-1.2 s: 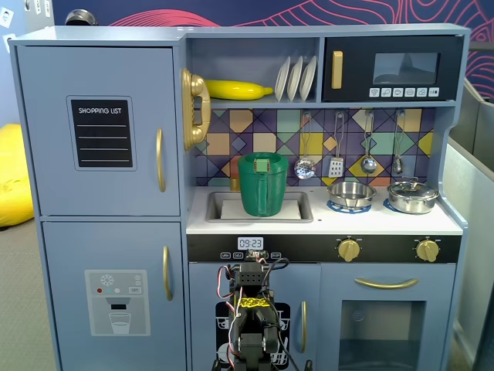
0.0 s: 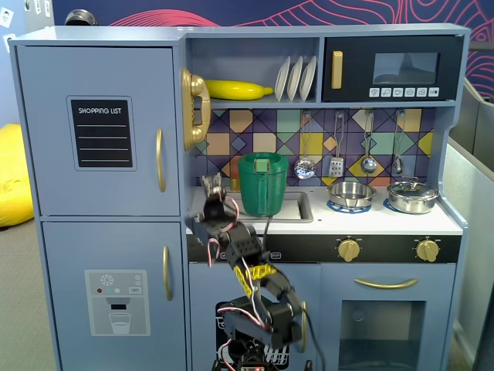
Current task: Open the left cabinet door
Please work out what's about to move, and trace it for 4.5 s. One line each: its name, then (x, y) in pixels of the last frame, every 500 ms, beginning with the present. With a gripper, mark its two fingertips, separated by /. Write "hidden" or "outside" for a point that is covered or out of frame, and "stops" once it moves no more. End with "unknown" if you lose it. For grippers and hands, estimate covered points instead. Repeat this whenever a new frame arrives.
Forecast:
blue cabinet door with shopping list: (102, 131) (102, 131) (102, 132) (99, 134) (92, 139) (90, 140) (88, 141) (81, 143) (73, 145) (65, 147)
gripper: (198, 217)/(194, 218) (182, 173)/(170, 175) (170, 169)/(158, 172) (140, 169)/(129, 174) (132, 171)/(122, 178) (176, 171)/(165, 175) (162, 171)/(152, 175) (117, 179)/(110, 185) (184, 199)/(177, 200) (241, 273)/(236, 273)

